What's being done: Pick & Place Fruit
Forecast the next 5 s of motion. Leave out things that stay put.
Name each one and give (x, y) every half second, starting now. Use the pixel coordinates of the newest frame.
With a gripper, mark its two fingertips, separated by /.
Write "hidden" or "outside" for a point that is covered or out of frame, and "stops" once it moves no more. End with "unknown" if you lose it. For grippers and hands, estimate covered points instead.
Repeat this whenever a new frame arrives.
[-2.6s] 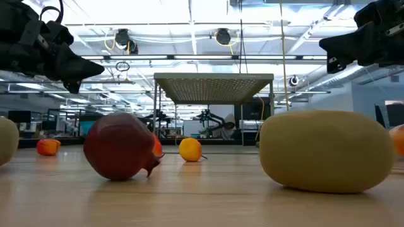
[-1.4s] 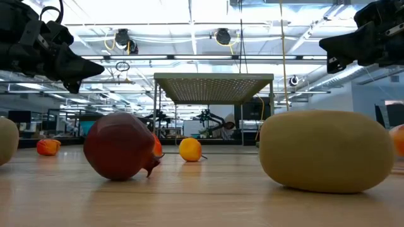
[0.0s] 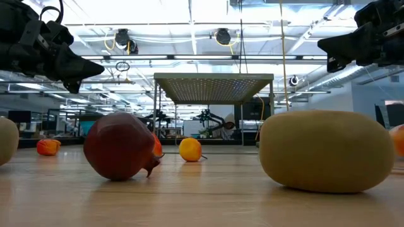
robot's left gripper: (104, 70)/(103, 69) (108, 49)/(108, 48) (109, 39)/(110, 38) (127, 46)/(128, 46) (136, 64)/(136, 63) (122, 89)/(123, 89) (109, 98)/(110, 98) (112, 98)/(113, 98) (107, 99)/(118, 97) (104, 104)/(117, 102) (98, 120)/(112, 120)

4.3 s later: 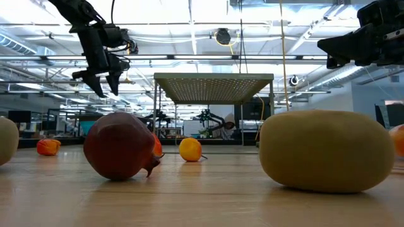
teal and gray colander: (115, 131) (115, 131) (115, 131) (115, 131) (115, 131) (117, 128) (118, 125) (120, 119) (128, 104) (136, 78) (144, 55)
robot's left gripper: (104, 99)/(117, 97) (101, 116)/(115, 115) (97, 125)/(111, 126) (95, 133)/(109, 135) (97, 133)/(103, 134) (99, 134)/(101, 134) (100, 129)/(100, 129) (102, 112)/(102, 112) (109, 99)/(109, 99) (116, 75)/(116, 75) (126, 56)/(126, 56)

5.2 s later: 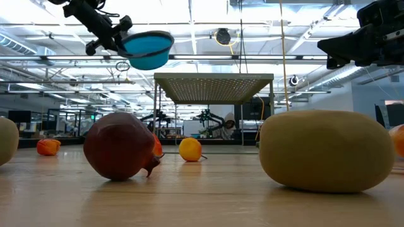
teal and gray colander: (147, 50) (150, 44) (157, 28) (160, 15) (159, 9) (160, 8) (166, 12) (174, 15) (181, 14) (187, 11) (193, 8)
robot's left gripper: (128, 53)/(128, 53) (129, 52)/(129, 52) (142, 36)/(142, 36) (147, 29)/(147, 29) (149, 24)/(149, 24) (150, 26)/(150, 26) (161, 32)/(161, 32) (169, 37)/(169, 37) (175, 40)/(175, 39) (178, 31)/(178, 31) (182, 31)/(182, 31)

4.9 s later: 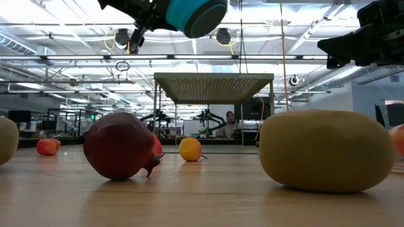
teal and gray colander: (191, 8) (201, 8) (204, 9) (205, 16) (206, 24) (211, 33) (218, 45) (218, 54) (216, 59) (209, 64) (211, 65)
robot's left gripper: (179, 29)/(179, 29) (192, 29)/(192, 29) (190, 26)/(190, 26) (188, 35)/(188, 35) (186, 37)/(186, 37) (181, 43)/(181, 43) (196, 53)/(196, 53) (193, 61)/(193, 61) (191, 67)/(191, 67) (185, 71)/(185, 71) (186, 71)/(186, 71)

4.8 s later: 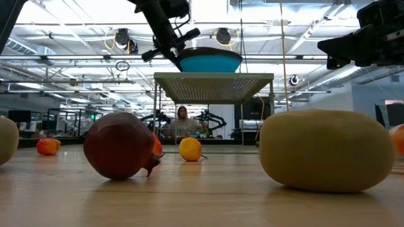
teal and gray colander: (210, 64) (213, 67) (217, 67) (215, 68) (214, 69) (214, 69) (214, 69) (213, 69) (212, 69) stops
robot's left gripper: (186, 72)/(186, 72) (191, 75)/(191, 75) (192, 76)/(192, 76) (190, 77)/(190, 77) (189, 78)/(189, 77) (189, 78)/(190, 77) (189, 78)/(190, 77) (189, 77)/(190, 77) (185, 79)/(187, 79) (184, 80)/(187, 78) (179, 82)/(191, 77)

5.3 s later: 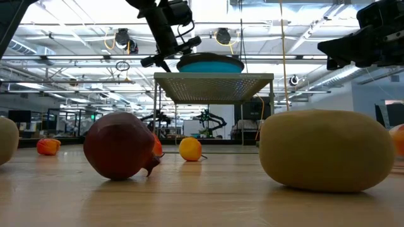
robot's left gripper: (178, 82)/(190, 76) (171, 73)/(184, 66) (166, 49)/(178, 41) (168, 24)/(179, 12) (173, 6)/outside (175, 6)/outside (181, 2)/outside outside (158, 5)/outside (124, 7)/outside (102, 7)/outside
robot's right gripper: (319, 47)/(319, 47) (319, 47)/(319, 47) (319, 47)/(319, 47) (319, 47)/(319, 47) (319, 47)/(319, 47) (319, 46)/(319, 46) (319, 43)/(319, 43) (319, 43)/(319, 43) (319, 41)/(319, 41) (309, 41)/(309, 41) (305, 28)/(305, 28)

